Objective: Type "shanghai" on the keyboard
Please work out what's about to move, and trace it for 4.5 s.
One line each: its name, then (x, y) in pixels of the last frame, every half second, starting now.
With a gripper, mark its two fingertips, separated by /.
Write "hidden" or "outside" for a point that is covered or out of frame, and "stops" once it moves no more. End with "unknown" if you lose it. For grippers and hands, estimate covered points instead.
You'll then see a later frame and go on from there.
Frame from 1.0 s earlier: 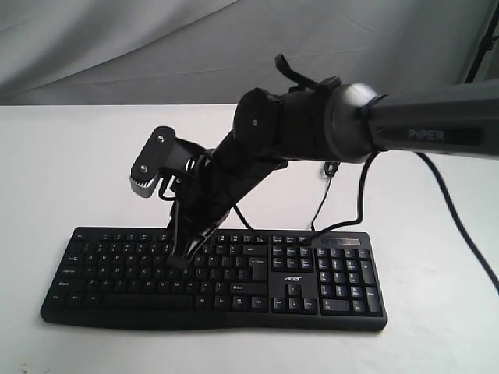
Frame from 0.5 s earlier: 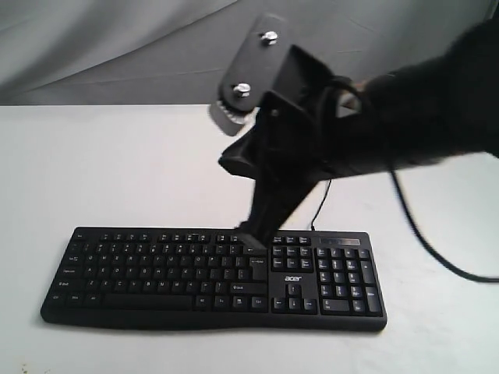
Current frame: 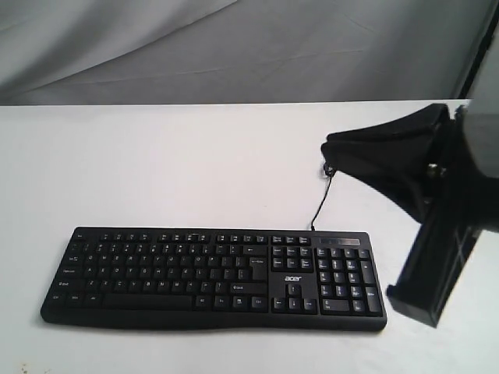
robot's right gripper: (333, 143)/(333, 143) (406, 40)/(406, 40) outside outside outside outside outside outside stops

